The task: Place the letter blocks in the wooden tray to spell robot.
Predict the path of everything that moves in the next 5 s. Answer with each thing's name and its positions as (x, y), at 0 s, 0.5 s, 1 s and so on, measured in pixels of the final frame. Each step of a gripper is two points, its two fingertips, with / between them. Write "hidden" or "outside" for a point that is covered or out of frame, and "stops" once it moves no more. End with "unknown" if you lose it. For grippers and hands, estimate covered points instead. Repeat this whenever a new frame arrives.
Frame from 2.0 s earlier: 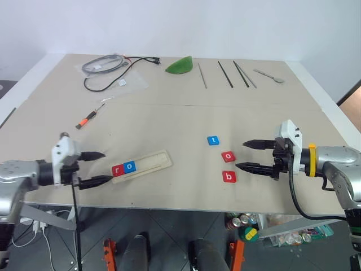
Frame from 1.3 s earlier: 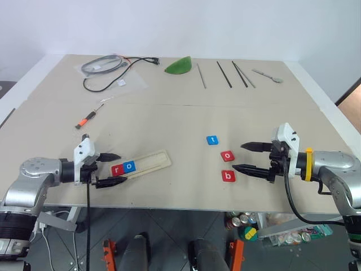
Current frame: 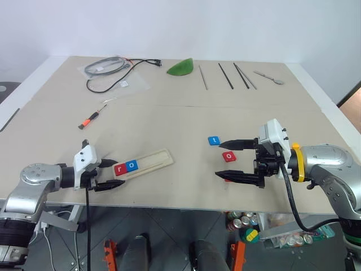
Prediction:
wooden tray: (143, 165) (162, 158) (168, 157) (169, 157) (172, 158) stops
red letter r block: (120, 169) (139, 157) (146, 154) (148, 153) (151, 154) stops
blue letter o block: (131, 165) (150, 156) (157, 154) (159, 154) (162, 155) stops
red letter b block: (230, 176) (232, 177) (232, 177) (232, 177) (232, 177) (232, 177) (232, 176) (231, 176) (230, 176) (229, 179) (227, 183)
left gripper: (118, 162)/(125, 181) (139, 149)/(142, 170) (146, 146)/(147, 166) (147, 140)/(147, 161) (150, 133)/(149, 155) (149, 129)/(149, 153) (155, 148)/(158, 174) (153, 149)/(158, 175) (149, 152)/(153, 178) (148, 150)/(151, 177) (147, 148)/(150, 175)
right gripper: (218, 146)/(215, 173) (226, 139)/(221, 164) (228, 141)/(222, 165) (229, 141)/(223, 165) (230, 142)/(224, 165) (238, 151)/(231, 174) (237, 164)/(232, 186) (234, 166)/(228, 187) (229, 166)/(224, 188) (227, 169)/(224, 183) (227, 172)/(227, 174)

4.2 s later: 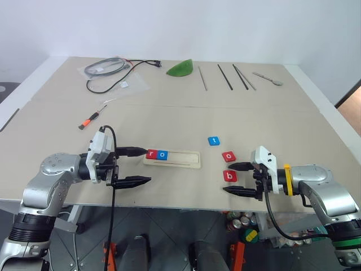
red letter b block: (230, 176) (228, 181) (227, 184) (227, 184) (227, 184) (226, 184) (220, 170) (201, 150) (175, 153) (169, 158) (169, 157)
left gripper: (148, 151)/(152, 178) (147, 150)/(151, 176) (146, 150)/(150, 176) (146, 154)/(150, 180) (145, 158)/(149, 184) (143, 157)/(147, 183) (137, 155)/(142, 180) (132, 153)/(138, 177) (128, 146)/(136, 168) (131, 145)/(139, 166) (134, 147)/(142, 169)
right gripper: (227, 167)/(222, 188) (227, 170)/(225, 179) (226, 168)/(225, 172) (226, 172)/(223, 183) (227, 175)/(221, 194) (225, 178)/(219, 196) (220, 164)/(215, 176) (201, 144)/(196, 156) (173, 147)/(170, 158) (168, 152)/(166, 163) (168, 150)/(166, 161)

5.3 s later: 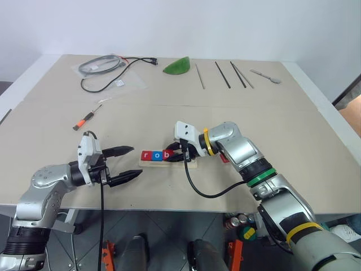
red letter o block: (226, 157) (226, 157) (231, 159) (227, 157) (227, 157) (227, 157) (228, 157) (209, 148) (191, 146) (184, 152) (181, 153)
left gripper: (134, 148)/(143, 171) (133, 149)/(142, 171) (144, 147)/(152, 170) (151, 145)/(157, 168) (150, 145)/(156, 169) (149, 146)/(155, 169) (148, 146)/(154, 169) (142, 145)/(149, 168) stops
right gripper: (166, 148)/(164, 160) (165, 146)/(163, 165) (202, 132)/(199, 153) (239, 140)/(232, 158) (240, 146)/(231, 163) (235, 148)/(228, 163) (231, 151)/(225, 163) (211, 142)/(205, 153) (193, 141)/(185, 151) (187, 148)/(178, 156) (184, 148)/(175, 157)

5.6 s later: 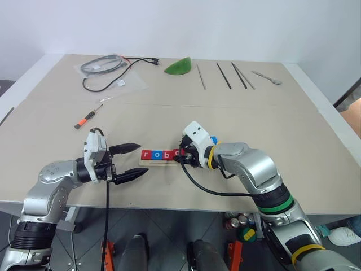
blue letter t block: (212, 141) (212, 141) hidden hidden hidden hidden (212, 141) (211, 141) (211, 141) (212, 141) (222, 144)
left gripper: (141, 146)/(149, 169) (141, 146)/(149, 168) (141, 145)/(149, 168) (141, 145)/(149, 168) (141, 145)/(149, 168) (141, 144)/(149, 167) (147, 134)/(157, 156) (149, 132)/(159, 155) (149, 134)/(159, 156) (150, 134)/(160, 157) (152, 136)/(162, 159)
right gripper: (182, 149)/(173, 158) (179, 146)/(165, 164) (193, 127)/(181, 140) (188, 139)/(183, 145) (184, 151)/(183, 153) (184, 150)/(182, 152) (231, 124)/(218, 137) (228, 131)/(215, 142) (219, 135)/(207, 145) (216, 138)/(204, 147) (227, 142)/(214, 149)

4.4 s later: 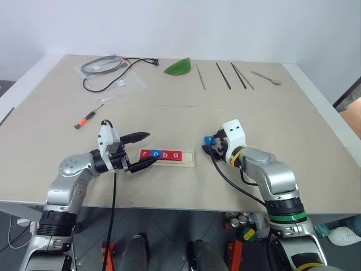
blue letter t block: (210, 141) (220, 143) (231, 146) (243, 149) (241, 143) hidden (239, 147) (239, 146) (238, 146) (217, 145) (187, 147)
left gripper: (150, 134)/(160, 156) (152, 136)/(162, 158) (154, 138)/(164, 160) (160, 141)/(169, 163) (169, 139)/(177, 161) (171, 137)/(177, 159) (168, 138)/(174, 160) (160, 136)/(167, 159) (154, 134)/(162, 156) (143, 136)/(151, 158) (138, 143)/(146, 165)
right gripper: (214, 137)/(202, 146) (225, 141)/(212, 148) (235, 145)/(223, 151) (247, 148)/(233, 151) (244, 138)/(227, 141) (237, 122)/(213, 128) (263, 131)/(243, 145) (253, 139)/(237, 150) (243, 141)/(230, 150) (219, 141)/(213, 149) (187, 141)/(184, 153)

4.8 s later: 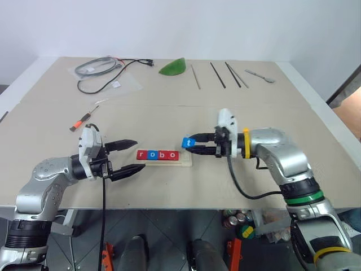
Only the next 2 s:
blue letter t block: (188, 143) (184, 153) (183, 156) stops
right gripper: (190, 137)/(186, 149) (184, 147)/(182, 159) (182, 151)/(181, 162) (181, 150)/(180, 161) (188, 133)/(185, 151)

